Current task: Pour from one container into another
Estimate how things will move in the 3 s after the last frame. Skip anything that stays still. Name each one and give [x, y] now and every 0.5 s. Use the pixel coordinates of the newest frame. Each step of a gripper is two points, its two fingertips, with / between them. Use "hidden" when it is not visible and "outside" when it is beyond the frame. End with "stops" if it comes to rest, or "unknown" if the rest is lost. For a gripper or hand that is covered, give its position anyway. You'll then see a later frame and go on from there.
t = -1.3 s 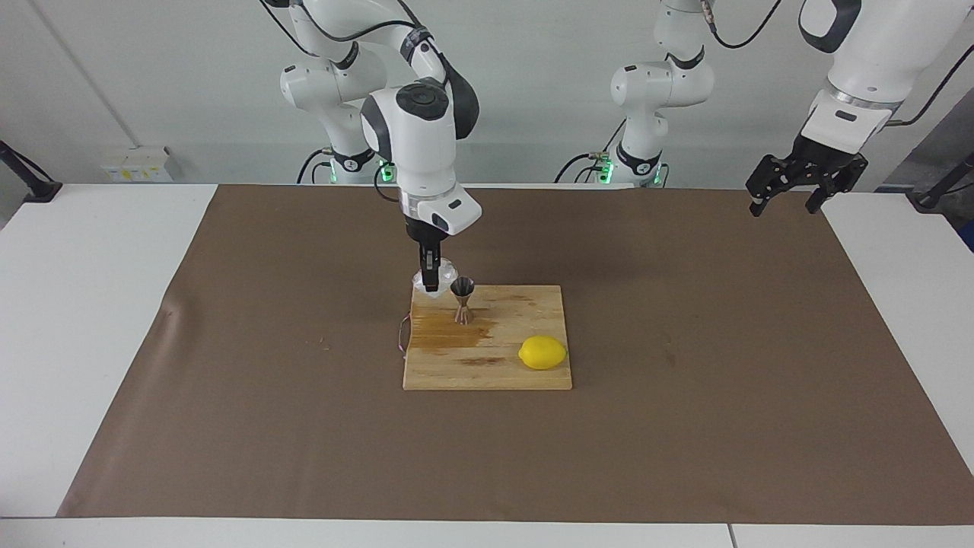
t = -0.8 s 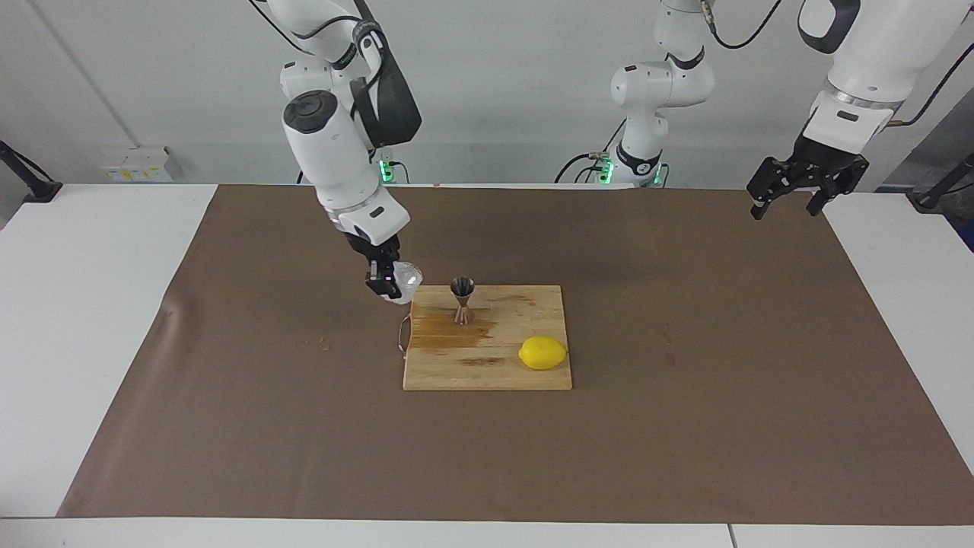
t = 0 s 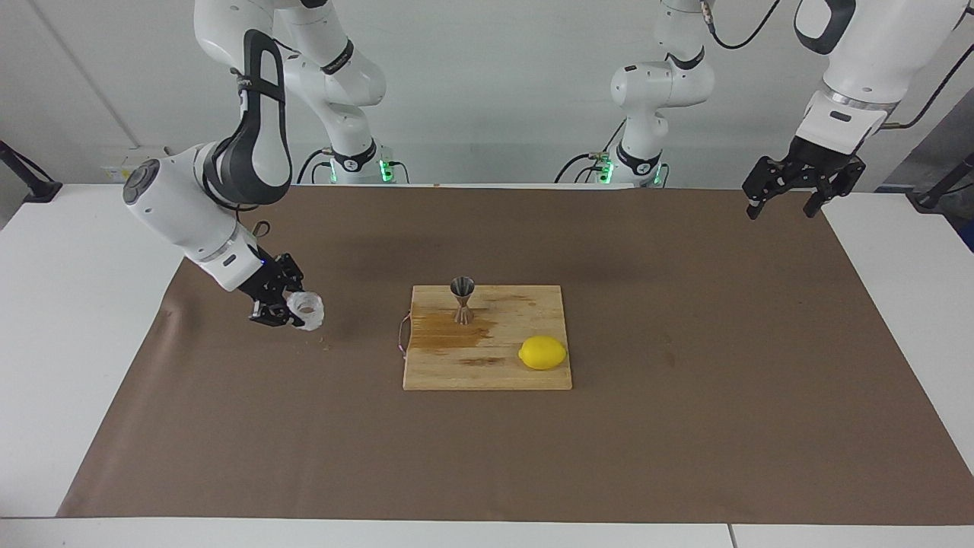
small clear glass cup: [306, 311] [306, 328] [309, 338] stops
robot's right gripper: [301, 324]/[308, 304] [311, 348]/[318, 329] [305, 352]/[313, 328] [292, 344]/[311, 306] [288, 317]/[320, 284] [279, 298]/[321, 282] [268, 274]/[314, 272]

